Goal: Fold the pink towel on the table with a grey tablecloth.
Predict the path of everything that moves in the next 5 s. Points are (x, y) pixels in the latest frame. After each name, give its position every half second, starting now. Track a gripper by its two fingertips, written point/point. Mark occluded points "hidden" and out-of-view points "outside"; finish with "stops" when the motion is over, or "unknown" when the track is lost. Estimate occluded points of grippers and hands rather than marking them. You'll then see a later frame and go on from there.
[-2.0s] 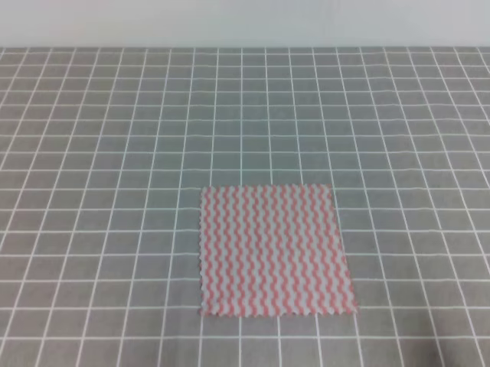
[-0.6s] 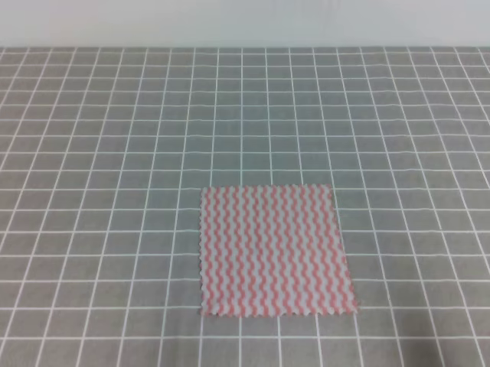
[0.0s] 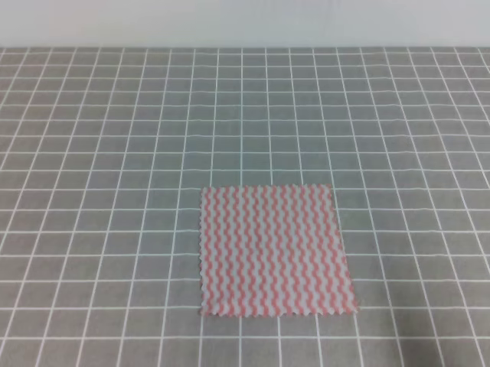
right gripper: outside outside outside outside (387, 276)/(387, 291) (353, 280)/(350, 300) (336, 277)/(336, 304) (333, 276)/(335, 305) (332, 276)/(334, 304) (332, 275)/(336, 304) (332, 280)/(344, 304)

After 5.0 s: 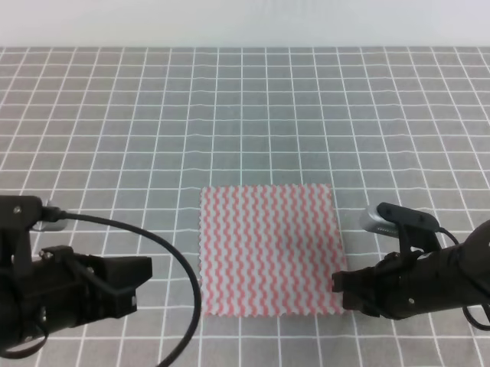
pink and white zigzag towel: (274, 252) (266, 244) (264, 239) (263, 235) (263, 234) (263, 234) (263, 234) (263, 234) (263, 234) (264, 232) (266, 230)
left gripper: (150, 262)/(151, 274) (153, 262)/(150, 274) (184, 269)/(182, 279) (198, 255)/(206, 267) (201, 259)/(214, 282) (203, 269)/(218, 305) (192, 274)/(207, 307) (202, 274)/(214, 310) (208, 284)/(217, 310) (211, 285)/(218, 306) (209, 266)/(215, 281)
right gripper: (332, 280)/(344, 304) (318, 238)/(325, 259) (302, 210)/(311, 232) (299, 201)/(309, 222) (299, 200)/(309, 221) (299, 200)/(309, 220) (299, 200)/(309, 220) (299, 200)/(309, 220) (299, 199)/(309, 220) (300, 198)/(310, 218) (303, 195)/(314, 216)

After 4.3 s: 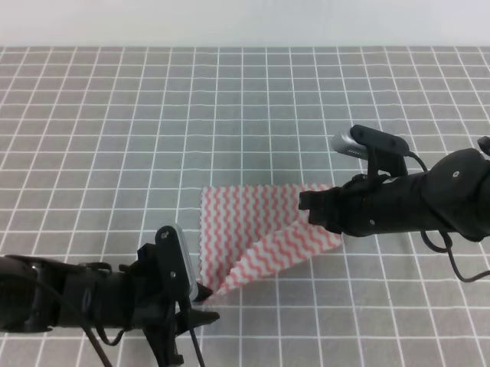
pink and white zigzag towel: (263, 233) (265, 231) (267, 228) (269, 224) (270, 221) (270, 218) stops
left gripper: (212, 292)/(219, 316) (210, 274)/(216, 291) (208, 255)/(213, 267) (208, 232)/(212, 239) (209, 220)/(212, 225) (209, 210)/(212, 215) (211, 211)/(214, 216) (212, 212)/(214, 217) (213, 205)/(215, 210) (212, 196)/(214, 201) (209, 195)/(212, 201)
right gripper: (299, 199)/(309, 219) (302, 196)/(312, 217) (305, 193)/(315, 214) (307, 190)/(318, 212) (313, 181)/(323, 204) (317, 174)/(327, 198) (316, 174)/(326, 198) (315, 175)/(325, 199) (314, 178)/(324, 202) (316, 177)/(326, 201) (316, 173)/(326, 198)

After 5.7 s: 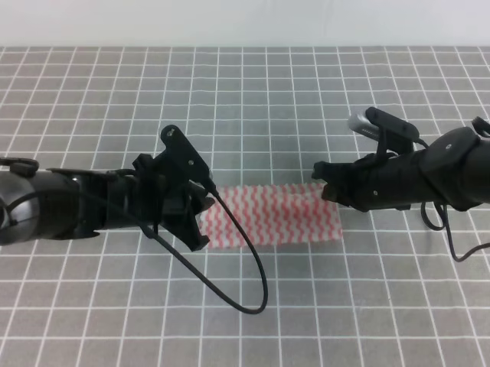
left gripper: (208, 192)/(214, 202) (215, 164)/(209, 175) (222, 147)/(227, 166) (237, 215)/(235, 228) (237, 233)/(233, 245) (234, 229)/(230, 241) (229, 235)/(224, 246) (216, 203)/(213, 216) (213, 197)/(211, 214) (215, 197)/(214, 217) (216, 199)/(214, 221)
right gripper: (313, 171)/(322, 196) (320, 161)/(322, 180) (300, 163)/(302, 190) (277, 188)/(281, 217) (273, 198)/(279, 228) (273, 206)/(280, 237) (272, 203)/(279, 233) (308, 181)/(318, 212) (325, 174)/(336, 206) (328, 169)/(335, 202) (325, 168)/(329, 202)

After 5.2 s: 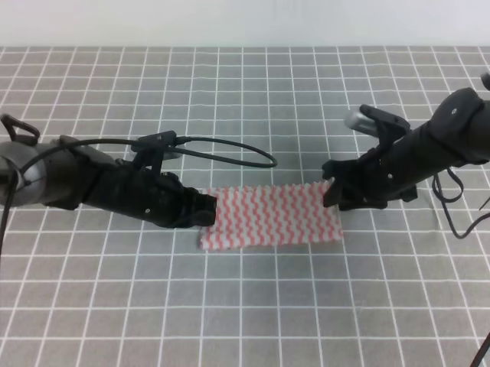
pink and white zigzag towel: (270, 216) (270, 216) (270, 216) (270, 216) (265, 215) (261, 213) (245, 217) (240, 218) (238, 218) stops
left gripper: (216, 200)/(214, 222) (216, 201)/(214, 222) (216, 201)/(214, 222) (216, 201)/(214, 222) (216, 202)/(214, 223) (216, 202)/(214, 224) (220, 198)/(220, 218) (212, 194)/(213, 214) (204, 190)/(204, 211) stops
right gripper: (323, 169)/(325, 203) (321, 171)/(322, 204) (320, 174)/(320, 209) (318, 176)/(317, 212) (305, 166)/(305, 203) (292, 156)/(293, 194) (248, 163)/(254, 197) (232, 167)/(237, 200) (224, 168)/(228, 201) (215, 173)/(219, 207) (210, 177)/(213, 212)

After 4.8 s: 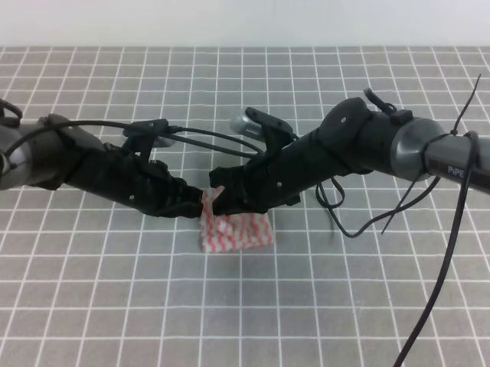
left gripper: (202, 193)/(201, 213) (202, 193)/(201, 213) (204, 178)/(204, 196) (206, 170)/(208, 189) (209, 174)/(210, 196) (212, 177)/(213, 202) (220, 197)/(221, 226) (217, 206)/(212, 233) (216, 183)/(205, 204) (254, 161)/(241, 175) (258, 166)/(242, 177)
right gripper: (210, 177)/(214, 212) (210, 177)/(212, 211) (226, 175)/(225, 214) (238, 172)/(237, 211) (242, 168)/(245, 205) (246, 164)/(252, 198) (244, 168)/(252, 201) (249, 165)/(255, 202) (250, 146)/(255, 182) (291, 125)/(299, 162) (294, 121)/(302, 158)

